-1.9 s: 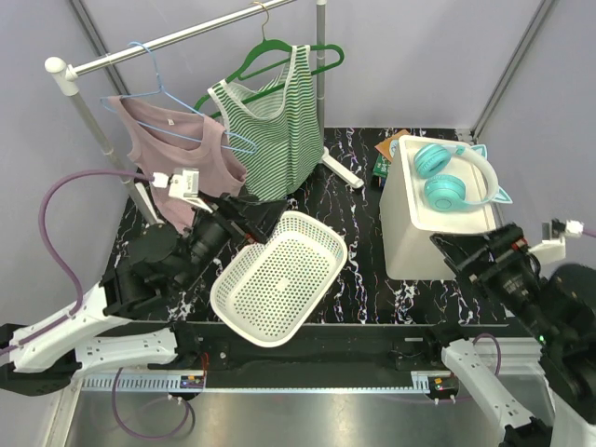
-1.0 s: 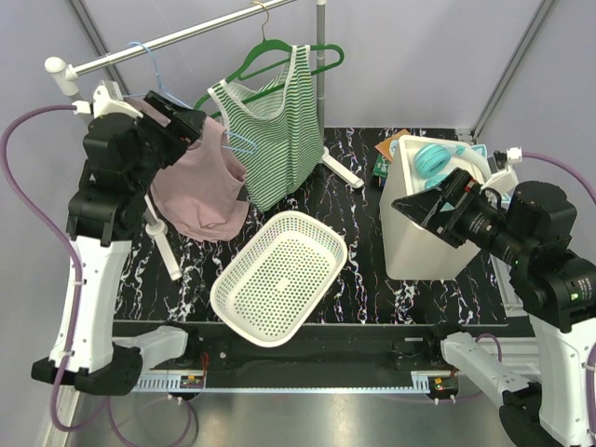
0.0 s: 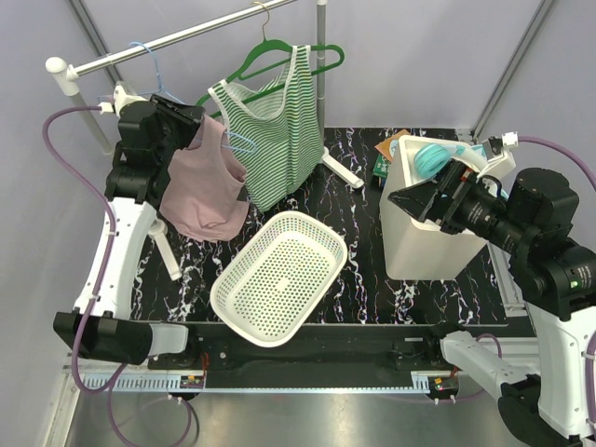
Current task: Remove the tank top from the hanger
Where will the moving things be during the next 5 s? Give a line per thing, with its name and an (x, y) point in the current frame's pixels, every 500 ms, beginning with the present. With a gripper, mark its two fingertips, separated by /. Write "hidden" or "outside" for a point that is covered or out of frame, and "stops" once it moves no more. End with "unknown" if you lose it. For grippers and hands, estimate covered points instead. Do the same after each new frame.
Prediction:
pink tank top: (184, 170) (183, 170) (191, 172) (198, 192) (218, 204) (234, 200) (250, 196) (265, 206) (271, 213) (281, 224) (294, 231)
light blue wire hanger: (172, 109) (164, 101) (166, 122) (191, 159) (222, 174) (246, 171) (270, 168) (281, 176) (288, 186) (304, 202) (317, 193)
white perforated basket: (279, 278) (279, 278) (279, 278) (279, 278) (279, 278) (279, 278) (279, 278) (279, 278) (279, 278) (284, 283) (299, 296)
robot's left gripper: (197, 116)/(200, 109) (195, 103)/(195, 103) (198, 127)/(198, 127) (213, 162)/(213, 162) (237, 173)/(237, 173) (235, 182)/(245, 174) (191, 164)/(209, 161) (218, 160)/(234, 159) (225, 158)/(234, 157) (225, 157)/(225, 157) (229, 155)/(229, 155)
robot's right gripper: (391, 194)/(414, 203) (391, 194)/(414, 203) (363, 189)/(385, 193) (258, 219)/(282, 203) (229, 216)/(250, 199) (262, 224)/(262, 224) (288, 212)/(288, 212) (298, 223)/(298, 223) (303, 234)/(303, 234) (329, 259)/(329, 259) (334, 240)/(334, 240)

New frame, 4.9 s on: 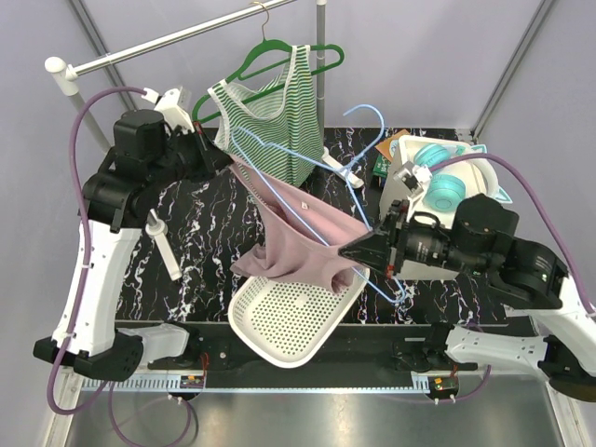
pink tank top: (298, 233) (272, 224) (252, 225) (257, 240) (258, 244) (258, 239) (260, 234) (258, 227) (255, 222) (251, 217) (251, 217)
light blue wire hanger: (324, 197) (278, 168) (243, 148) (234, 158) (223, 160) (208, 144) (188, 123) (177, 118) (170, 115) (163, 111) (156, 116)
robot's left gripper: (230, 158)/(230, 158) (232, 141)/(232, 141) (191, 165)/(206, 160) (191, 158)/(214, 150) (226, 142)/(234, 138) (219, 124)/(219, 124) (206, 106)/(206, 106) (189, 99)/(189, 99) (182, 96)/(182, 96) (175, 90)/(175, 90) (166, 97)/(166, 97)
robot's right gripper: (339, 248)/(339, 248) (291, 177)/(291, 177) (259, 194)/(259, 194) (243, 198)/(243, 198) (231, 197)/(231, 197) (215, 180)/(233, 171) (224, 181)/(250, 168) (240, 192)/(264, 174) (244, 206)/(266, 186) (247, 205)/(254, 198) (252, 194)/(252, 194)

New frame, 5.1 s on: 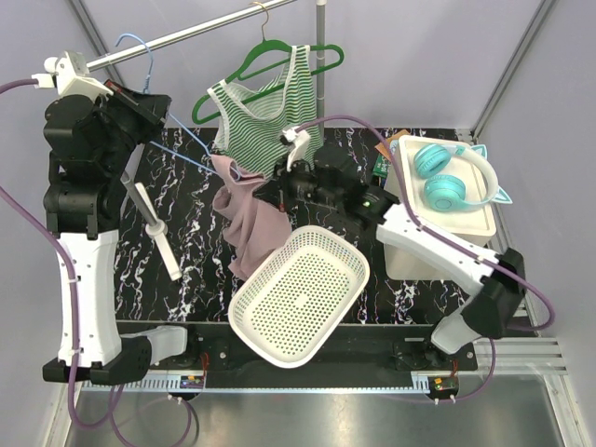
pink tank top: (251, 217) (279, 211) (285, 171) (314, 154) (349, 175) (348, 185) (319, 189) (304, 224) (302, 268) (302, 290) (308, 281)
light blue wire hanger: (155, 117) (160, 116) (169, 103) (170, 94) (168, 91) (165, 103) (163, 119) (152, 119) (152, 111) (164, 117) (157, 114)
robot's left gripper: (166, 97)/(166, 97) (176, 99)/(176, 99) (195, 89)/(195, 89) (182, 67)/(182, 67) (178, 72)/(178, 72) (172, 84)/(172, 84) (169, 108)/(167, 84) (169, 147)/(174, 125) (160, 165)/(177, 153) (187, 151)/(197, 142) (230, 140)/(237, 135)
robot's right gripper: (256, 192)/(256, 192) (280, 171)/(280, 171) (272, 121)/(272, 121) (315, 41)/(315, 41) (366, 79)/(366, 79) (358, 94)/(358, 94) (315, 104)/(315, 104) (291, 166)/(291, 166) (299, 254)/(299, 254) (291, 272)/(314, 267) (305, 260)/(333, 254)

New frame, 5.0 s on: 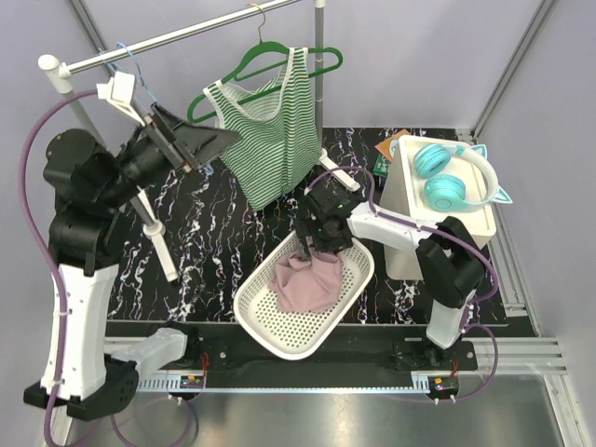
pink tank top: (308, 280) (315, 267) stops
light blue wire hanger: (156, 114) (153, 125) (145, 123) (155, 113) (150, 117) (142, 123) (156, 122) (157, 115) (162, 111) (159, 115) (157, 122)
white perforated basket: (304, 290) (311, 278) stops
robot's left gripper: (232, 135)/(239, 130) (254, 98)/(262, 92) (251, 96)/(270, 90) (235, 130)/(259, 125) (241, 167)/(264, 166) (243, 175)/(268, 184) (238, 175)/(266, 184) (234, 177)/(263, 187) (233, 177)/(262, 188) (231, 178)/(260, 188) (233, 167)/(263, 174)
robot's right gripper: (307, 258)/(335, 252) (312, 238)/(340, 233) (305, 206)/(332, 200) (307, 116)/(338, 117) (332, 86)/(359, 84) (337, 86)/(359, 77) (332, 82)/(350, 67) (330, 71)/(349, 54) (324, 66)/(340, 50) (311, 83)/(323, 71) (290, 94)/(302, 86)

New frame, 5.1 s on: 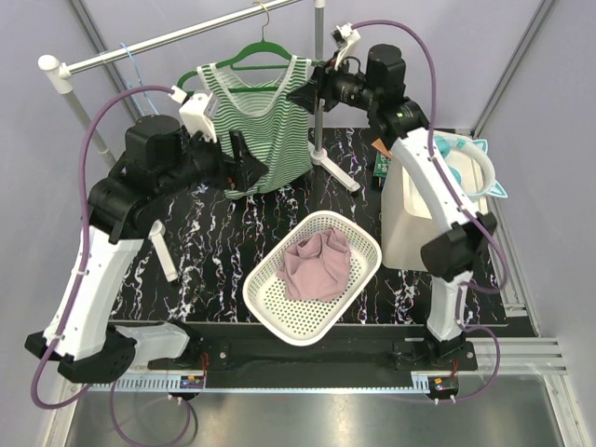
green striped tank top: (261, 129) (262, 129) (263, 129) (263, 129) (263, 129) (270, 139) (278, 147) (278, 147) (276, 146) (271, 142) (267, 135)
green plastic hanger: (260, 64) (266, 64) (264, 65) (264, 65) (264, 67) (273, 74) (276, 83) (272, 85) (269, 84) (261, 82) (258, 75)
robot's left gripper: (238, 162)/(267, 168) (267, 134)/(292, 131) (272, 89)/(299, 91) (280, 87)/(300, 89) (295, 89)/(296, 89) (285, 99)/(285, 99) (276, 118)/(276, 118) (275, 121)/(275, 121) (275, 122)/(277, 122) (259, 127)/(271, 124) (259, 143)/(268, 141)
robot's right gripper: (288, 97)/(300, 89) (330, 106)/(349, 105) (370, 155)/(392, 156) (382, 170)/(408, 170) (372, 160)/(400, 159) (345, 125)/(374, 125) (324, 99)/(349, 96) (295, 101)/(316, 98) (289, 113)/(294, 113) (290, 111)/(290, 111) (287, 110)/(287, 110)

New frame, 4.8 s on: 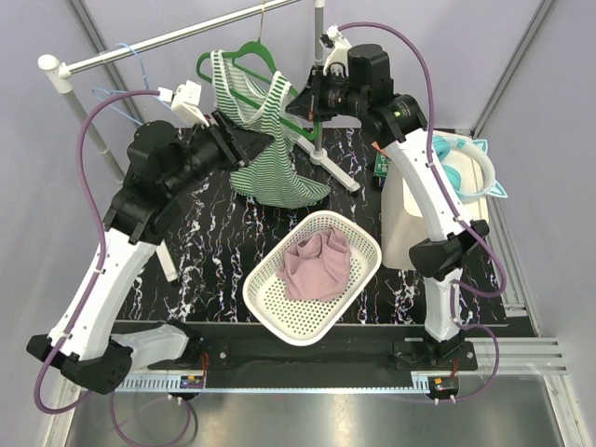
green striped tank top: (269, 138) (264, 128) (271, 147) (278, 166) (280, 178) (282, 180) (276, 171) (270, 172) stops
green plastic hanger: (259, 79) (255, 66) (273, 96) (286, 124) (289, 142) (293, 147) (272, 139) (268, 145) (267, 147) stops
robot's left gripper: (263, 139)/(272, 136) (220, 155)/(231, 153) (224, 140)/(237, 136) (282, 112)/(291, 107) (298, 128)/(309, 120) (311, 125)/(322, 117) (315, 119)/(319, 117) (310, 130)/(314, 129) stops
robot's right gripper: (288, 109)/(288, 109) (290, 99)/(290, 99) (311, 132)/(311, 132) (330, 163)/(330, 163) (330, 175)/(330, 175) (334, 183)/(334, 183) (331, 190)/(336, 185) (323, 167)/(333, 160) (317, 171)/(321, 169) stops

